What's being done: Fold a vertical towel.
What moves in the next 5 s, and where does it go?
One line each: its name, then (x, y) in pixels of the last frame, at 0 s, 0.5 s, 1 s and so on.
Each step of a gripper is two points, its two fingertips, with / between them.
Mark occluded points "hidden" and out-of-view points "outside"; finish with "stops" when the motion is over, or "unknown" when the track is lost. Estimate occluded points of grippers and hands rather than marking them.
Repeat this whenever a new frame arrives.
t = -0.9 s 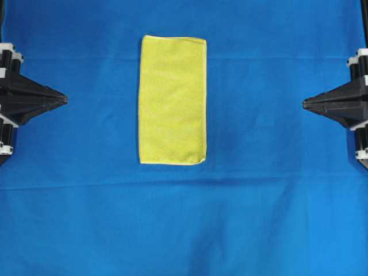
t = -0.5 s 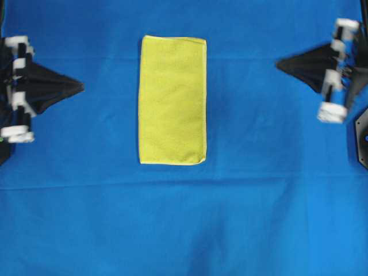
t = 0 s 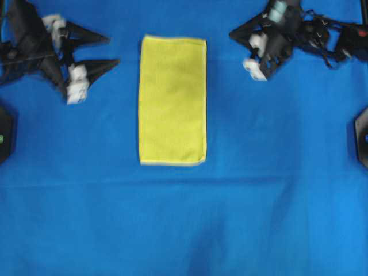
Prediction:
yellow towel: (173, 101) (173, 101) (173, 101) (173, 98) (173, 97) (174, 92) (175, 93) (175, 111) (175, 120) stops
robot's left gripper: (109, 36)/(120, 63) (131, 21)/(149, 46) (138, 23)/(156, 45) (141, 26)/(156, 44) (150, 35)/(153, 38) (152, 21)/(155, 25) (153, 30)/(156, 34) (150, 82)/(151, 87) (151, 124)/(151, 130) (150, 136)/(150, 141) (150, 134)/(150, 144)
robot's right gripper: (227, 40)/(235, 25) (205, 44)/(220, 17) (199, 50)/(213, 24) (198, 49)/(207, 31) (201, 47)/(205, 38) (204, 36)/(209, 27) (206, 40)/(211, 31) (213, 87)/(216, 75) (213, 118)/(214, 107) (207, 132)/(208, 121) (206, 137)/(208, 120)

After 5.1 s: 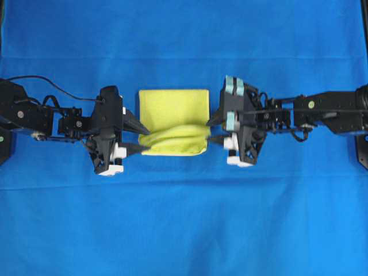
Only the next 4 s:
robot's left gripper: (150, 130)/(150, 149) (141, 139)/(139, 170) (107, 120)/(100, 157) (58, 106)/(48, 145) (44, 109)/(36, 145) stops
robot's right gripper: (206, 145)/(208, 118) (213, 160)/(213, 124) (238, 146)/(235, 101) (302, 134)/(298, 86) (323, 133)/(321, 91) stops

